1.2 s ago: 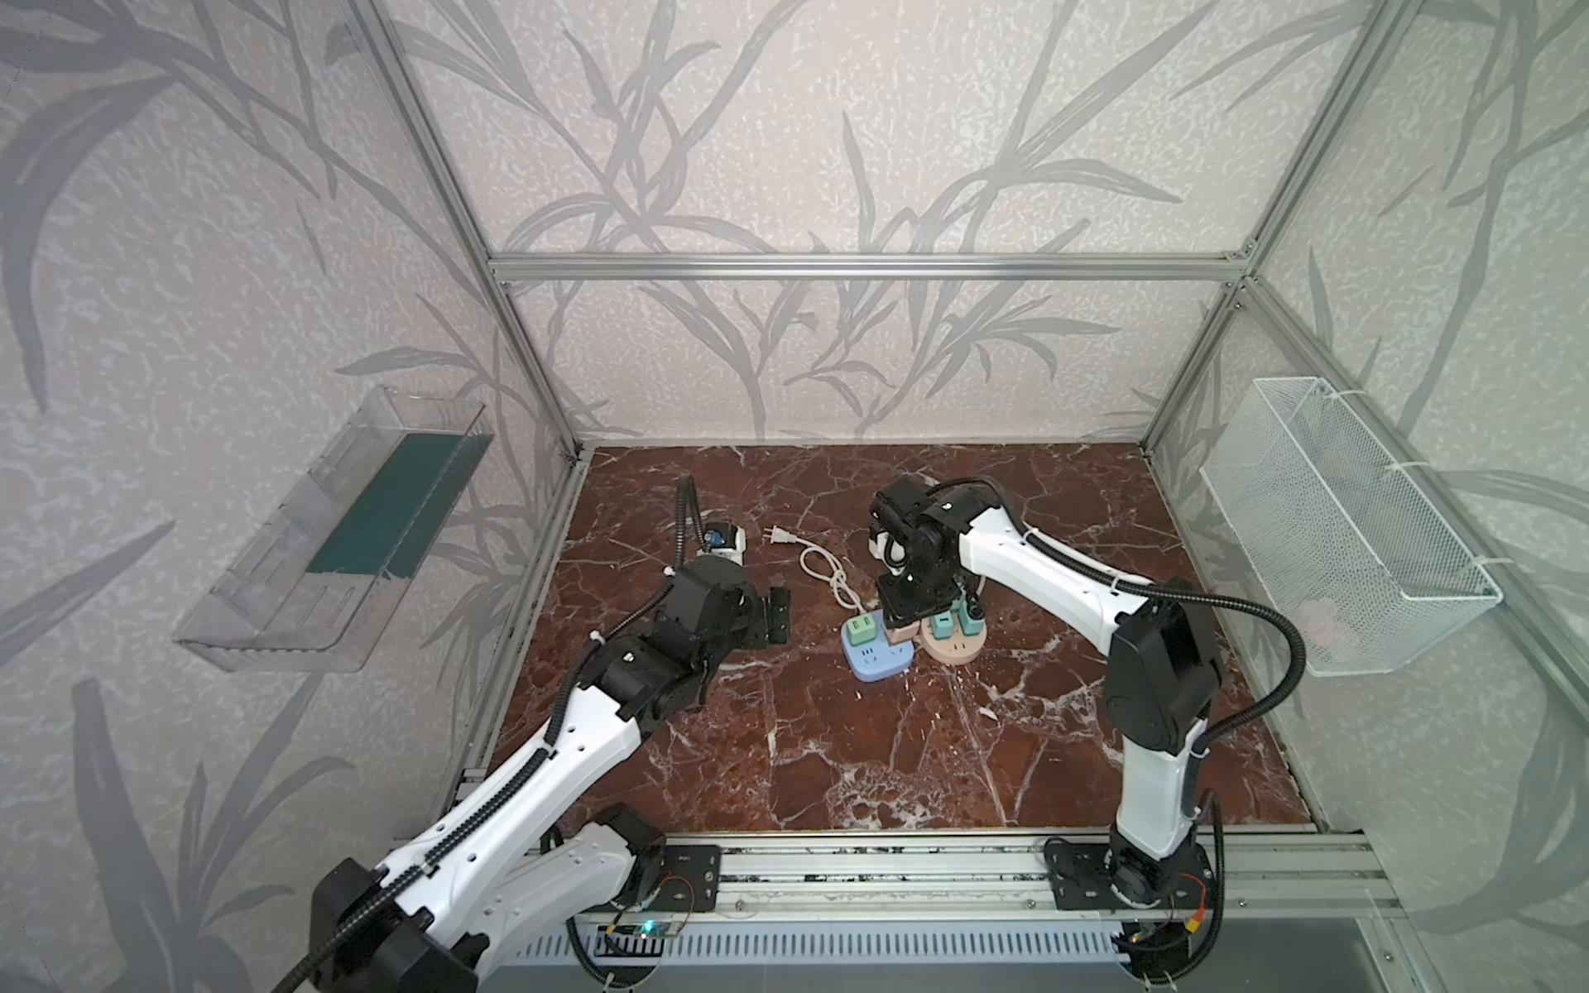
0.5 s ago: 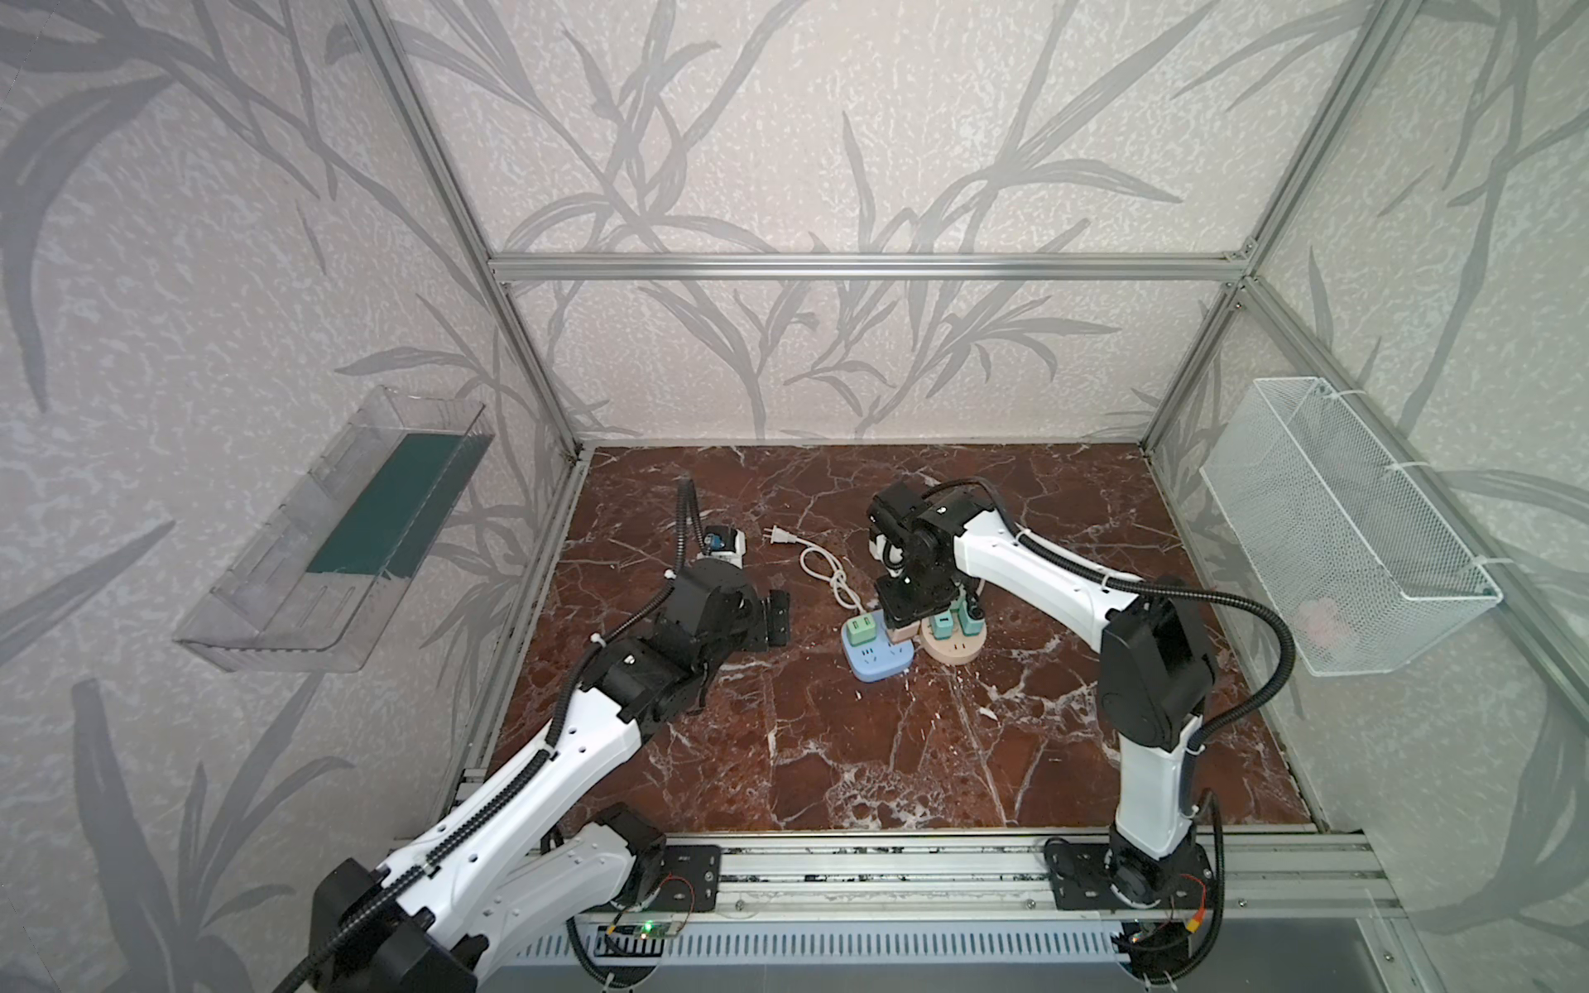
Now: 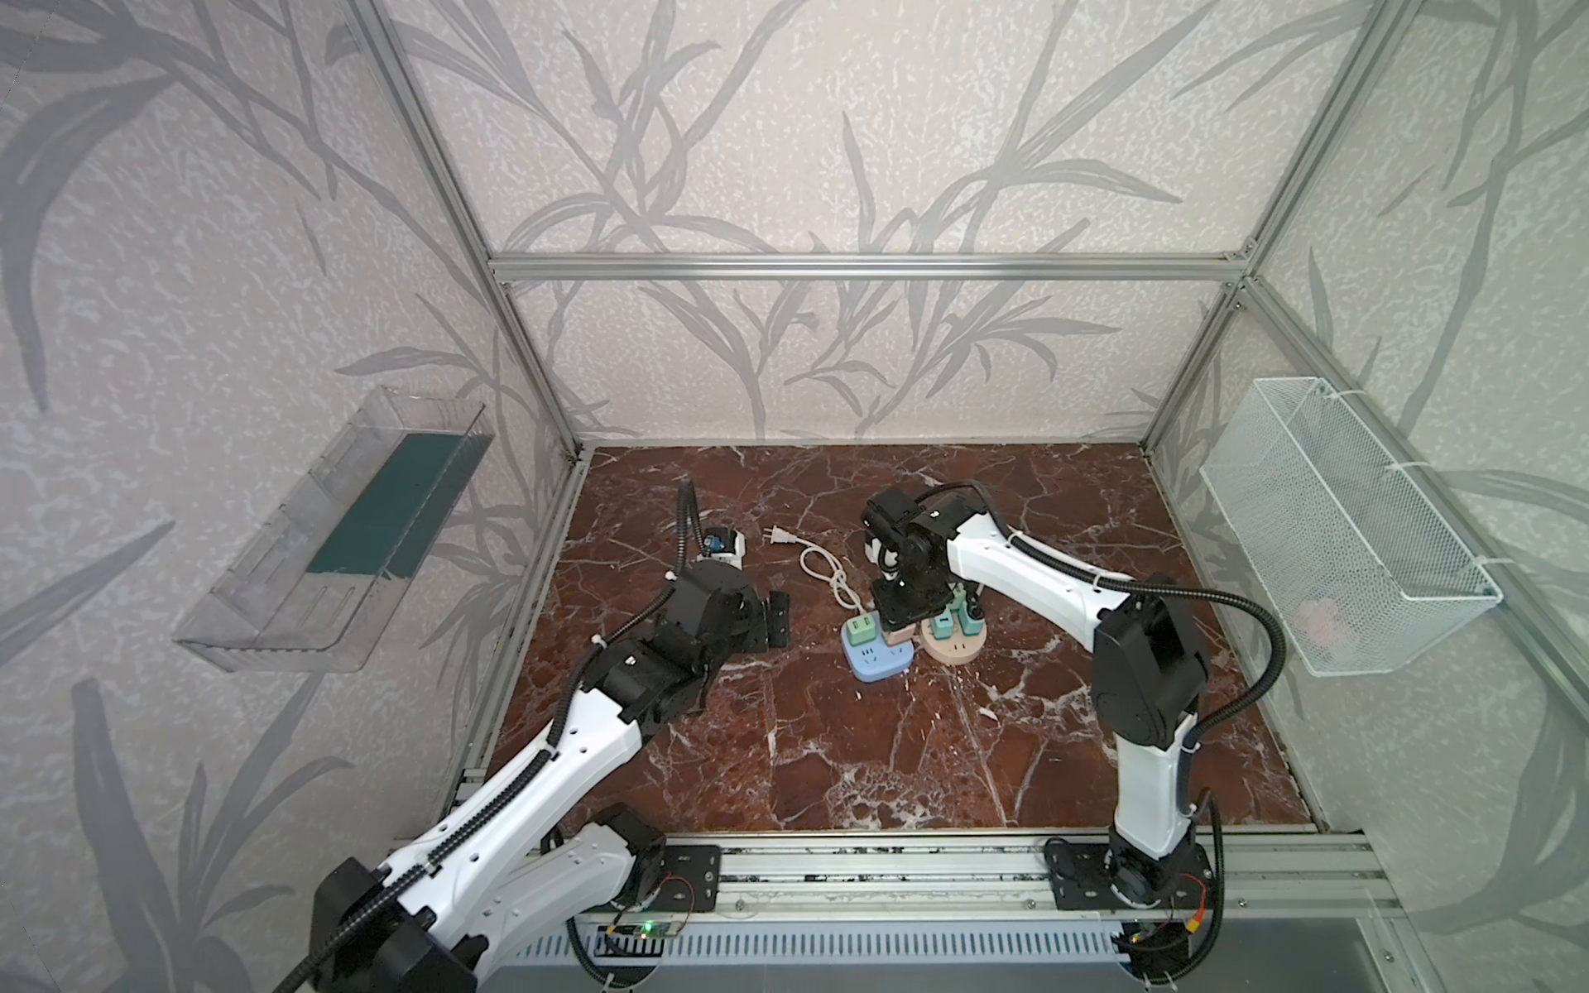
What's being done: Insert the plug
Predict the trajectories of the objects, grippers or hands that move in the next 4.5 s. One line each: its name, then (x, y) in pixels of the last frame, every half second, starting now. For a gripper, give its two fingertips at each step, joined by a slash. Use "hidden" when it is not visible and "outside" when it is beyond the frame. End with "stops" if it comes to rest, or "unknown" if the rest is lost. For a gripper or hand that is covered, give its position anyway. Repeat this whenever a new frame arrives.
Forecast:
robot's left gripper: (725, 598)/(787, 598) (725, 600)/(786, 600) (724, 601)/(786, 601) (723, 602)/(785, 602) (720, 601)/(782, 601) (712, 596)/(778, 594) (653, 557)/(723, 552) (605, 604)/(666, 591) (621, 595)/(684, 585) (622, 592)/(684, 582)
robot's right gripper: (883, 628)/(905, 619) (883, 629)/(904, 620) (879, 634)/(901, 624) (876, 637)/(899, 628) (880, 633)/(903, 625) (859, 601)/(912, 585) (939, 554)/(1007, 538) (956, 600)/(1020, 582) (986, 562)/(1054, 545) (1031, 615)/(1093, 608)

